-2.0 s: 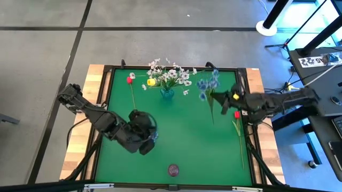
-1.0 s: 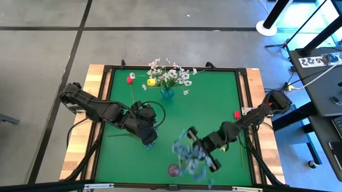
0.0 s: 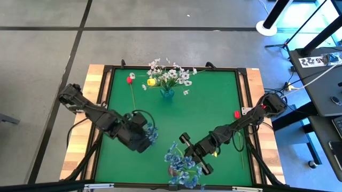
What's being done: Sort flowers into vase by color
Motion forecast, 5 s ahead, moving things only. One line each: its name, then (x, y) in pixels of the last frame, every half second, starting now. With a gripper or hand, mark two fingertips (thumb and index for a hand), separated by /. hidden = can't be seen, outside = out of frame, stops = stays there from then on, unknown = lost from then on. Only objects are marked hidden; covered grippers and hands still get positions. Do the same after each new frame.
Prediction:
blue flower sprig: (183, 167) (179, 171) (174, 173) (172, 169) (171, 161) (171, 161) (171, 161) (171, 161) (171, 161) (172, 161) (174, 164)
blue flower sprig: (140, 135) (140, 135) (140, 135) (140, 135) (140, 135) (140, 135) (143, 135) (149, 131) (161, 112) (162, 131) (170, 127)
pink glass vase: (173, 170) (173, 170) (173, 170) (173, 166) (173, 158) stops
robot's left gripper: (144, 133)/(145, 134) (130, 141)/(134, 146) (127, 143)/(131, 148) (128, 142)/(132, 146) (129, 139)/(132, 144) (130, 130)/(133, 137) (140, 131)/(141, 139) (147, 135)/(148, 136) (160, 116)/(160, 117) (162, 139)/(162, 139) (172, 135)/(172, 136)
robot's right gripper: (180, 166)/(180, 166) (179, 170)/(179, 169) (175, 174)/(175, 174) (169, 165)/(169, 165) (172, 158)/(172, 156) (184, 158)/(181, 144) (198, 150)/(195, 138) (199, 143)/(198, 131) (199, 138)/(198, 127) stops

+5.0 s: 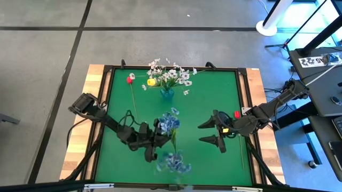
blue flower sprig: (174, 164) (173, 169) (174, 175) (168, 180) (168, 180) (168, 167) (168, 155) (168, 148) stops
blue flower sprig: (170, 127) (172, 133) (174, 141) (169, 156) (172, 157) (172, 154) (172, 145) (173, 133) (171, 130) (164, 128) (160, 128)
pink glass vase: (173, 159) (173, 163) (173, 169) (170, 171) (170, 171) (169, 162) (168, 152) (168, 145) stops
robot's left gripper: (172, 135)/(172, 136) (173, 141)/(173, 142) (174, 147)/(174, 147) (168, 161)/(168, 161) (171, 158)/(171, 158) (167, 150)/(167, 150) (169, 142)/(169, 142) (169, 130)/(169, 130) (169, 134)/(169, 134) (159, 130)/(159, 130) (161, 130)/(161, 131)
robot's right gripper: (199, 140)/(198, 129) (200, 140)/(199, 129) (200, 140)/(199, 129) (199, 139)/(199, 129) (199, 138)/(199, 128) (199, 138)/(199, 128) (199, 137)/(199, 128) (199, 137)/(199, 128) (198, 135)/(199, 126) (198, 135)/(199, 126) (198, 130)/(199, 122)

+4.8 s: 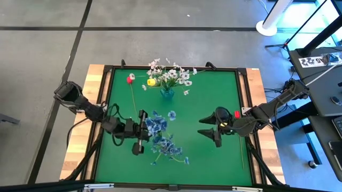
blue flower sprig: (168, 148) (168, 148) (168, 148) (163, 143) (167, 134) (169, 138) stops
blue flower sprig: (159, 127) (161, 130) (164, 133) (168, 135) (170, 121) (176, 125) stops
pink glass vase: (168, 145) (168, 145) (168, 145) (166, 141) (168, 132) (171, 132) stops
robot's left gripper: (159, 131)/(159, 131) (161, 130)/(161, 130) (163, 136)/(163, 136) (166, 135)/(166, 135) (170, 123)/(170, 123) (176, 127)/(176, 129) (173, 126)/(172, 133) (169, 123)/(168, 131) (163, 126)/(161, 134) (157, 128)/(156, 134) (156, 129)/(155, 136)
robot's right gripper: (198, 131)/(199, 122) (197, 130)/(200, 122) (196, 128)/(199, 120) (194, 126)/(197, 119) (194, 126)/(197, 119) (196, 125)/(200, 118) (199, 125)/(203, 119) (222, 124)/(231, 121) (231, 127)/(238, 126) (236, 134)/(241, 134) (237, 134)/(241, 134)

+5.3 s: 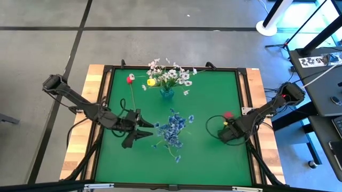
blue flower sprig: (170, 139) (170, 139) (170, 139) (170, 139) (170, 138) (166, 136) (162, 134) (159, 133) stops
blue flower sprig: (176, 125) (176, 125) (176, 125) (176, 125) (175, 124) (171, 122) (166, 120) (163, 118) stops
pink glass vase: (172, 132) (172, 132) (172, 132) (172, 132) (172, 132) (167, 131) (163, 130) (160, 129) stops
red tulip: (232, 134) (215, 137) (211, 138) (199, 124) (194, 115) (191, 116) (188, 117) (184, 118) (182, 115) (181, 113) (177, 113)
robot's left gripper: (154, 127)/(152, 134) (154, 120)/(154, 127) (154, 118)/(154, 124) (154, 123)/(153, 129) (148, 132)/(149, 135) (134, 141)/(139, 141) (136, 138)/(140, 137) (154, 131)/(156, 135) (160, 129)/(161, 134) (159, 130)/(159, 136) (158, 132)/(158, 139)
robot's right gripper: (232, 136)/(233, 136) (214, 137)/(217, 136) (205, 132)/(209, 129) (198, 123)/(198, 123) (193, 114)/(193, 114) (191, 122)/(191, 122) (186, 124)/(186, 124) (183, 116)/(183, 115) (181, 114)/(181, 114) (180, 114)/(180, 114) (177, 113)/(177, 113)

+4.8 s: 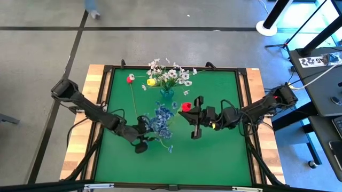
blue flower sprig: (160, 131) (159, 130) (160, 129) (161, 129) (162, 129) (162, 130) (163, 130) (162, 129) (157, 127) stops
pink glass vase: (161, 127) (161, 125) (162, 124) (163, 123) (163, 123) (164, 123) (164, 124) (163, 123) (160, 121) stops
passer-by's hand: outside outside (143, 6)/(141, 9) (194, 15)/(192, 17) (244, 26)/(241, 28) (276, 40)/(273, 41) outside outside outside outside outside
robot's left gripper: (157, 132)/(157, 139) (159, 129)/(159, 136) (157, 122)/(158, 129) (160, 118)/(162, 124) (161, 119)/(162, 125) (161, 124)/(162, 131) (163, 124)/(164, 130) (165, 120)/(167, 128) (163, 118)/(165, 126) (158, 119)/(160, 127) (158, 119)/(159, 125)
robot's right gripper: (179, 112)/(179, 112) (178, 110)/(178, 110) (183, 105)/(183, 105) (181, 104)/(181, 103) (180, 105)/(180, 105) (184, 108)/(184, 108) (182, 110)/(182, 110) (179, 113)/(179, 113) stops

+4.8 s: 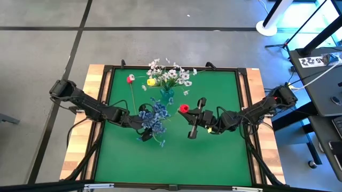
blue flower sprig: (160, 111) (162, 111) (162, 110) (161, 107) (162, 107) (161, 107) (160, 107) (158, 108) (157, 108) (153, 110) (151, 110)
pink glass vase: (158, 121) (159, 120) (160, 121) (159, 120) (160, 120) (160, 120) (159, 120) (158, 120) (157, 121) (152, 122) (150, 122)
red tulip: (177, 113) (175, 112) (173, 112) (169, 114) (172, 117) (169, 110) (167, 109) (166, 109) (165, 109) (161, 112) (159, 112)
robot's left gripper: (158, 119)/(159, 126) (160, 121)/(161, 125) (165, 121)/(166, 125) (166, 119)/(167, 123) (166, 118)/(167, 122) (164, 117)/(165, 124) (159, 116)/(162, 124) (159, 117)/(162, 125) (159, 118)/(162, 126) (153, 119)/(156, 126) (153, 121)/(155, 126)
robot's right gripper: (179, 111)/(179, 111) (176, 111)/(176, 111) (172, 113)/(172, 113) (168, 113)/(168, 113) (167, 116)/(170, 111) (176, 121)/(182, 109) (183, 122)/(189, 110) stops

